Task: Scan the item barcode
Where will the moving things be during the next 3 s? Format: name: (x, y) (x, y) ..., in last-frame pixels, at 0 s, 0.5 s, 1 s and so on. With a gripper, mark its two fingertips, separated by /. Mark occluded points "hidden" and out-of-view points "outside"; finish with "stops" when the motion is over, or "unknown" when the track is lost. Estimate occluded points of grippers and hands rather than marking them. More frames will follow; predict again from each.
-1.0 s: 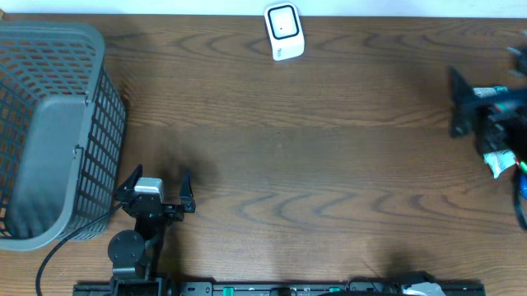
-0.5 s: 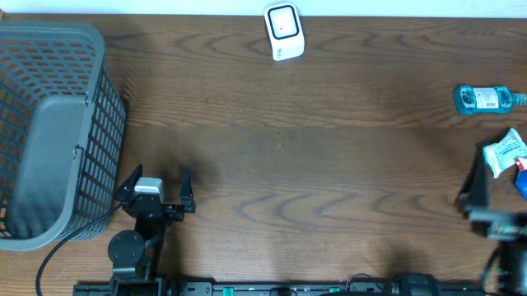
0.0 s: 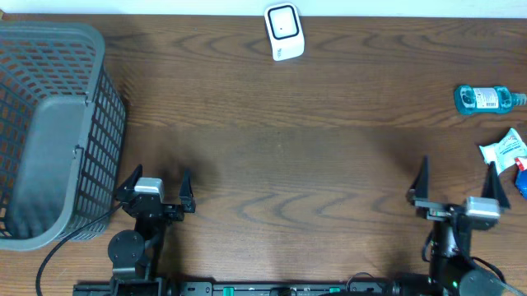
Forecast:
robot's right gripper: (425, 155)/(486, 159) (401, 163)/(450, 167) stops

